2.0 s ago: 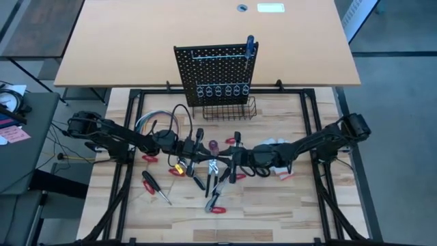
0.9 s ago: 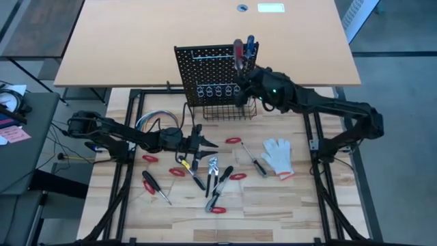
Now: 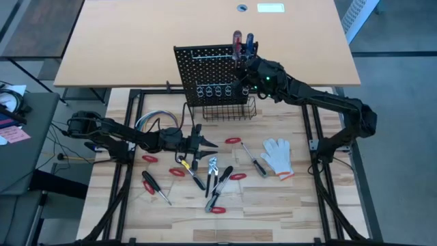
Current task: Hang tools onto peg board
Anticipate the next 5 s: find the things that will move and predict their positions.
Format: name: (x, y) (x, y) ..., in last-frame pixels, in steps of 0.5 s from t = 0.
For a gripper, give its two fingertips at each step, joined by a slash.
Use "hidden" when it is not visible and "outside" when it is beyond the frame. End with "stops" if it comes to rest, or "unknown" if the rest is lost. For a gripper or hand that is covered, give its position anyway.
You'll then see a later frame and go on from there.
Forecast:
left gripper: (219, 146)/(219, 152) (219, 147)/(219, 153) (219, 147)/(218, 153) (219, 147)/(218, 153) (219, 147)/(218, 153) (219, 147)/(218, 153) (219, 147)/(218, 153) (218, 150)/(217, 156) (211, 164)/(209, 169) (202, 176)/(200, 182) (199, 175)/(198, 181)
right gripper: (234, 68)/(237, 66) (234, 68)/(237, 66) (235, 68)/(238, 66) (237, 67)/(240, 65) (236, 67)/(238, 65) (235, 68)/(240, 66) (237, 74)/(244, 71) (240, 90)/(248, 84) (241, 139)/(245, 130) (233, 182)/(235, 173) (224, 186)/(225, 179)

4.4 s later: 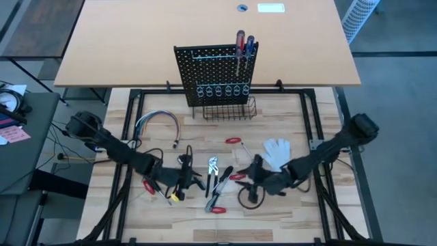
gray-handled screwdriver: (215, 198) (213, 196) (211, 193) (209, 190) (208, 184) (214, 168) (211, 166) stops
red T-handle hex key: (238, 180) hidden hidden hidden (252, 189) stops
left gripper: (203, 176)/(201, 182) (200, 175)/(198, 181) (197, 174)/(196, 180) (195, 174)/(194, 180) (196, 174)/(195, 180) (202, 174)/(200, 180) (208, 168)/(206, 179) (212, 166)/(212, 176) (214, 171)/(214, 173) (214, 169)/(214, 172) (215, 167)/(215, 170)
right gripper: (234, 181)/(236, 172) (225, 185)/(226, 178) (217, 189)/(216, 184) (211, 191)/(210, 187) (213, 185)/(213, 182) (214, 173)/(214, 171) (212, 172)/(212, 169) (210, 171)/(210, 168) (210, 172)/(210, 167) (212, 174)/(212, 163) (213, 176)/(214, 164)

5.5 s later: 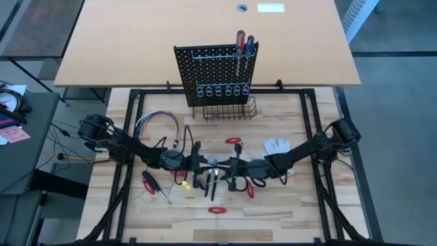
gray-handled screwdriver: (212, 163) (210, 155) (224, 167) (243, 192) (251, 191) (251, 190) (251, 189) (249, 189) (234, 189) (232, 180) (231, 172)
right gripper: (214, 178)/(216, 165) (214, 150)/(215, 146) (218, 130)/(218, 128) (223, 142)/(224, 139) (232, 164)/(234, 160) (239, 182)/(242, 175) (242, 189)/(250, 182) (244, 188)/(249, 185) (231, 185)/(235, 184) (228, 178)/(230, 176) (226, 172)/(226, 169)

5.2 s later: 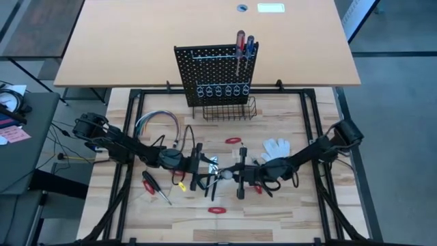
gray-handled screwdriver: (227, 174) (225, 175) (223, 176) (221, 177) (218, 178) (229, 176) (235, 139) (215, 150) stops
left gripper: (218, 164)/(216, 175) (219, 168)/(218, 174) (219, 170)/(218, 173) (217, 170)/(216, 173) (215, 170)/(215, 173) (215, 166)/(215, 169) (214, 157)/(214, 165) (216, 143)/(215, 156) (217, 150)/(216, 157) (218, 155)/(217, 159) (217, 154)/(217, 158)
right gripper: (222, 173)/(222, 169) (220, 173)/(220, 170) (218, 173)/(219, 170) (216, 172)/(216, 169) (213, 171)/(214, 168) (214, 169)/(215, 166) (224, 152)/(225, 149) (210, 160)/(212, 156) stops

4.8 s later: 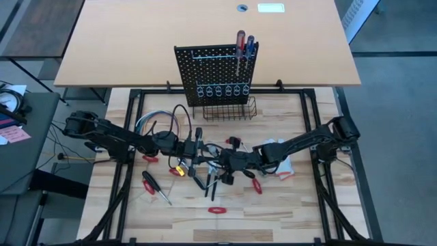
gray-handled screwdriver: (213, 150) (213, 150) (212, 149) (214, 138) (216, 111) (219, 85) (225, 61) (229, 50) stops
left gripper: (218, 155)/(217, 159) (216, 153)/(216, 157) (215, 152)/(214, 156) (214, 150)/(213, 155) (210, 145)/(209, 153) (206, 141)/(205, 152) stops
right gripper: (210, 162)/(212, 154) (212, 163)/(215, 155) (215, 164)/(218, 155) (215, 151)/(217, 146) (217, 127)/(219, 122) (219, 102)/(221, 99) (224, 81)/(226, 79) (227, 70)/(230, 68) (226, 70)/(229, 68) (225, 72)/(230, 69) (227, 81)/(234, 77)

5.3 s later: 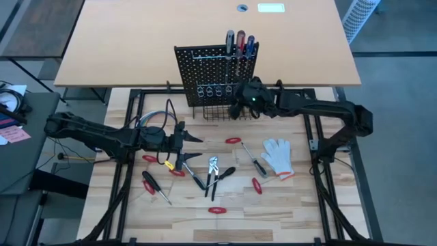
black and gray screwdriver: (256, 163) (256, 163) (256, 163) (256, 163) (256, 163) (256, 163) (257, 163) (258, 165) (248, 169) (227, 166) (224, 163)
left gripper: (203, 141)/(203, 154) (203, 141)/(203, 154) (203, 141)/(203, 154) (203, 141)/(203, 154) (202, 150)/(200, 163) (202, 154)/(199, 167) (202, 154)/(199, 167) (201, 155)/(198, 167) (208, 154)/(206, 165) (214, 161)/(212, 171) (216, 161)/(214, 168)
right gripper: (229, 89)/(236, 84) (226, 88)/(234, 83) (225, 70)/(231, 67) (224, 85)/(231, 81) (238, 139)/(243, 131) (257, 172)/(264, 165) (257, 171)/(264, 166) (259, 170)/(263, 167) (248, 174)/(251, 171) (229, 172)/(232, 168) (226, 169)/(229, 165)

